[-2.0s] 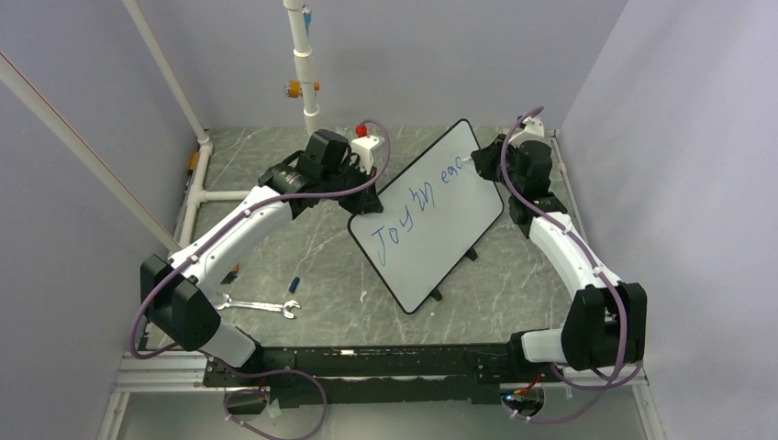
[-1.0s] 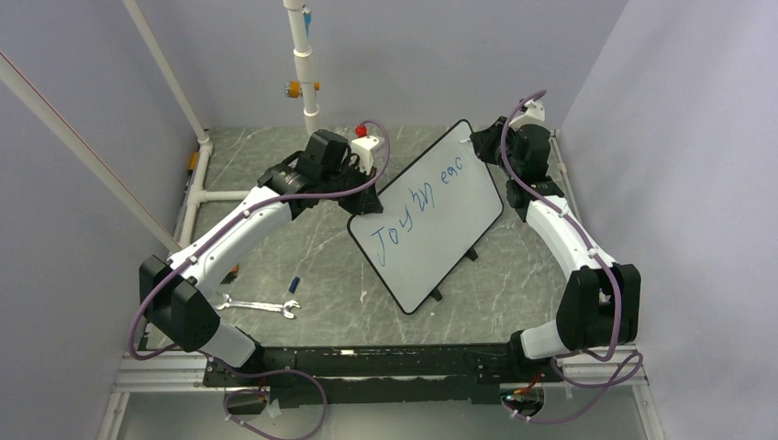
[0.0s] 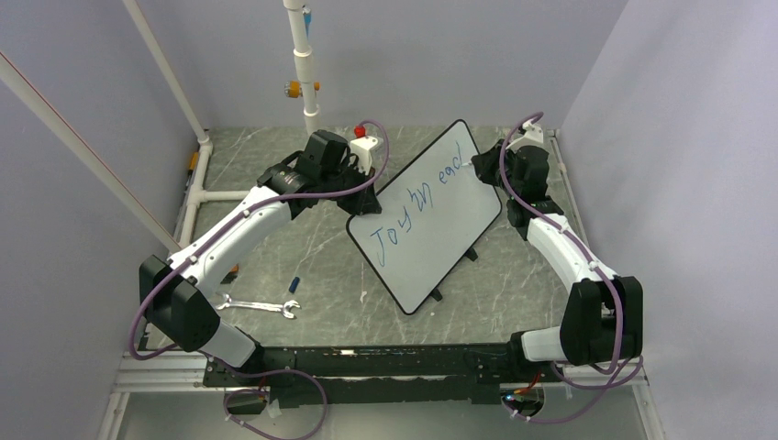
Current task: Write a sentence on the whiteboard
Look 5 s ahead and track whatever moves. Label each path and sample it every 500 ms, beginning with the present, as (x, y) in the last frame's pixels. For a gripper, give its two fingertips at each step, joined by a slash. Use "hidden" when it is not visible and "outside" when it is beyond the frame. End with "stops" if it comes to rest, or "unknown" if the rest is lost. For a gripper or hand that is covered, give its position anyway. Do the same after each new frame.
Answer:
white marker with blue ink: (478, 160) (475, 149) (475, 144) (478, 143) (480, 150) (485, 162) (491, 170) (476, 191) (464, 204) (451, 218) (434, 226)
robot's right gripper: (473, 158)/(476, 159) (472, 150)/(475, 151) (472, 140)/(475, 141) (474, 140)/(477, 141) (475, 144)/(478, 145) (479, 156)/(482, 157) (499, 159)/(502, 160) (480, 181)/(483, 183) (466, 199)/(469, 200) (450, 215)/(453, 215) (438, 219)/(440, 219)

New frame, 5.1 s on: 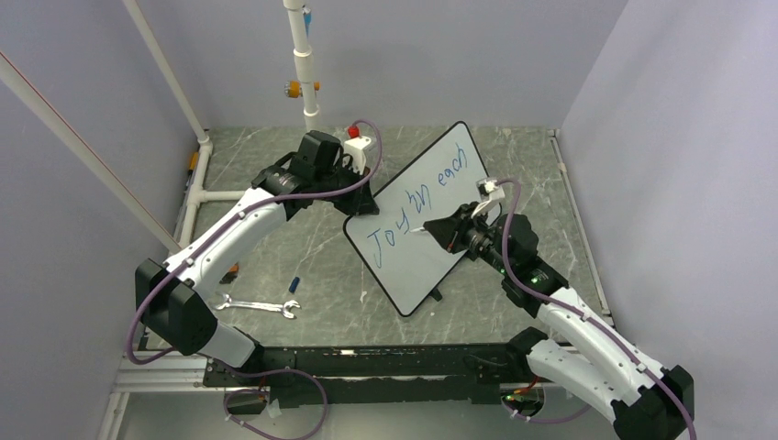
white marker with blue ink: (429, 227) (414, 246) (413, 257) (416, 265) (416, 270) (416, 276) (412, 270) (415, 268) (419, 266) (416, 265) (413, 258)
robot's right gripper: (426, 223)/(428, 222) (407, 241)/(409, 239) (397, 254)/(400, 252) (408, 260)/(411, 258) (408, 264)/(411, 262) (411, 273)/(414, 271) (405, 265)/(408, 263) (407, 255)/(411, 254) (415, 263)/(419, 261) (410, 258)/(413, 256) (406, 253)/(410, 251)

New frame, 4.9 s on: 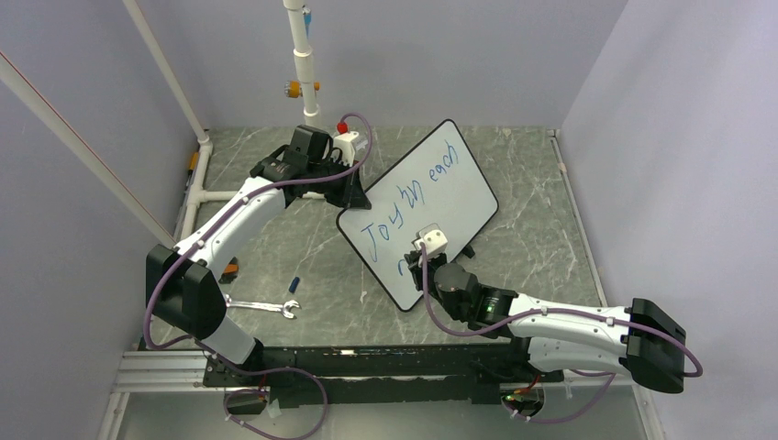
white marker with blue ink: (412, 259) (416, 251) (419, 252) (423, 256) (427, 256) (441, 231) (433, 241) (433, 244) (434, 249) (435, 240) (433, 237)
robot's right gripper: (406, 253)/(409, 252) (412, 241)/(416, 240) (417, 250)/(420, 249) (419, 254)/(422, 253) (423, 252)/(427, 251) (437, 224)/(440, 224) (429, 236)/(432, 236) (429, 239)/(432, 239) (431, 243)/(434, 243) (431, 232)/(434, 231) (427, 231)/(430, 231)

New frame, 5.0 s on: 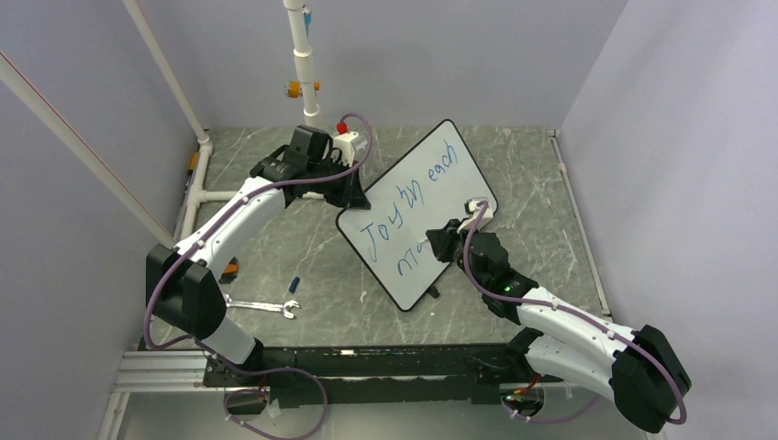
white marker with blue ink: (433, 237) (437, 239) (441, 239) (442, 231) (444, 235) (444, 236) (445, 236) (443, 229) (444, 228) (450, 232) (452, 233)
robot's right gripper: (428, 231)/(431, 231) (432, 233)/(435, 233) (438, 232)/(441, 231) (437, 224)/(441, 224) (439, 228)/(442, 228) (440, 229)/(442, 229) (440, 230)/(443, 230) (438, 222)/(442, 222) (439, 218)/(442, 218) (445, 226)/(448, 225) (448, 228)/(451, 228)

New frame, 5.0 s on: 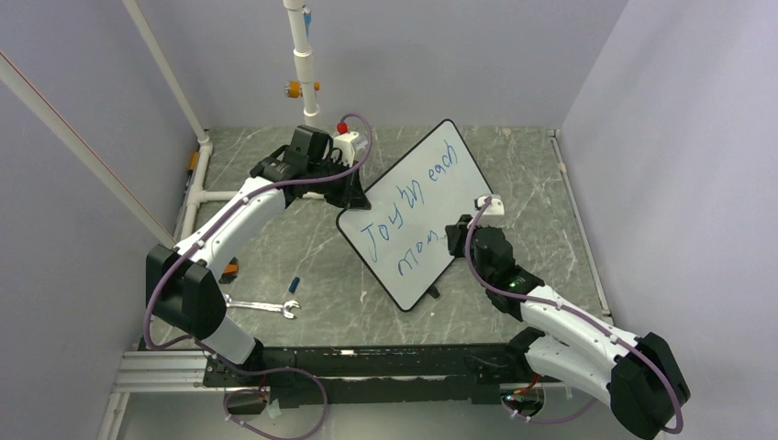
white marker with blue ink: (452, 233) (455, 225) (453, 223) (455, 220) (453, 216) (451, 220) (455, 221) (458, 223) (460, 216) (457, 209) (458, 209)
robot's right gripper: (449, 226)/(452, 225) (451, 217)/(454, 217) (449, 215)/(453, 215) (453, 212)/(456, 212) (448, 207)/(451, 207) (447, 214)/(450, 214) (451, 217)/(454, 217) (454, 214)/(457, 214) (458, 208)/(462, 208) (454, 202)/(457, 202) (453, 201)/(457, 201)

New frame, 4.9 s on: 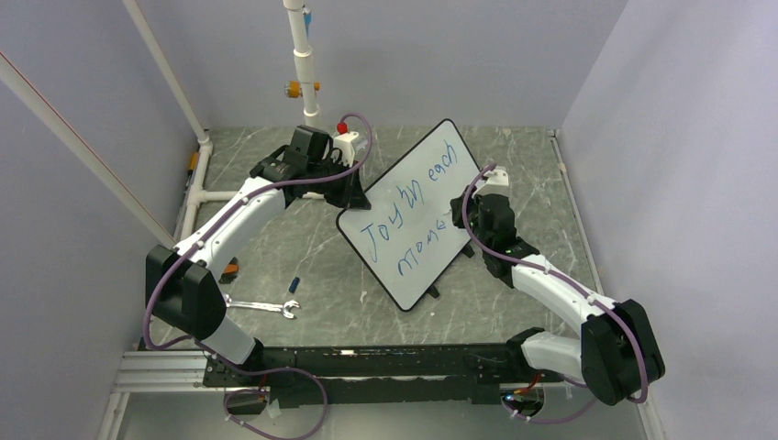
white marker with blue ink: (457, 208) (462, 215) (460, 212) (459, 208) (461, 202) (465, 209) (468, 209) (471, 204) (470, 198) (470, 191) (470, 184)
robot's right gripper: (453, 200)/(456, 200) (456, 207)/(459, 207) (457, 209)/(460, 209) (454, 201)/(458, 201) (457, 194)/(460, 195) (461, 203)/(464, 203) (464, 205)/(467, 205) (470, 200)/(473, 200) (467, 192)/(470, 193) (465, 188)/(468, 189) (468, 175)/(470, 176)

